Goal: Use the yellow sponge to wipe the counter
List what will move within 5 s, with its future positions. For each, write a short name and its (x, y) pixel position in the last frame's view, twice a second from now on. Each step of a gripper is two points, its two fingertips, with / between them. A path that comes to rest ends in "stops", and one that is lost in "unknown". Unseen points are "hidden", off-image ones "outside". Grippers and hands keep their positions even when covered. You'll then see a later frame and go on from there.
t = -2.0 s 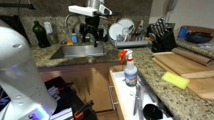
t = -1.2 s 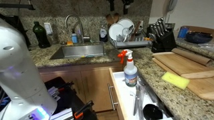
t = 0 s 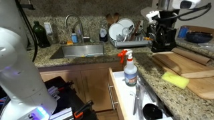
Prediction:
yellow sponge: (176, 80) (176, 80) (176, 80) (176, 80) (176, 80) (176, 79) (176, 81) (179, 87) (183, 93) (175, 86) (149, 67)
gripper: (165, 49)/(158, 41) (170, 62)/(166, 54) (171, 75)/(173, 68) (175, 83)/(179, 75) (172, 84)/(177, 77) (175, 80)/(177, 77) (173, 85)/(174, 84) (173, 96)/(174, 96) (183, 101)/(185, 100) (176, 89)/(177, 88) (147, 68)/(148, 68)

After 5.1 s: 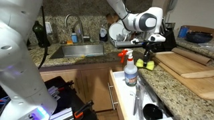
yellow sponge: (145, 64) (147, 62) (156, 70) (168, 81) (182, 95) (184, 97) (173, 86) (155, 71) (146, 63) (151, 67) (161, 76)
gripper: (145, 67)/(145, 66) (147, 64)/(147, 63) (152, 73)/(152, 72) (175, 88)/(175, 87) (183, 100)/(184, 99) (190, 106)/(191, 105) (179, 95)/(180, 94) (153, 73)/(153, 72) (144, 62)/(144, 61) (150, 70)/(150, 69) (161, 78)/(161, 77)

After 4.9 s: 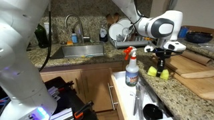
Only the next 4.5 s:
yellow sponge: (158, 73) (175, 88) (188, 100) (195, 107) (186, 98) (166, 80) (150, 68) (146, 62) (150, 62) (152, 63)
gripper: (158, 76)/(158, 75) (175, 92)/(175, 90) (188, 104)/(189, 103) (194, 112)/(195, 111) (188, 104)/(188, 103) (164, 82)/(163, 81) (147, 69)/(147, 68) (145, 64)/(145, 63) (152, 64)/(152, 62) (164, 66)/(163, 61)

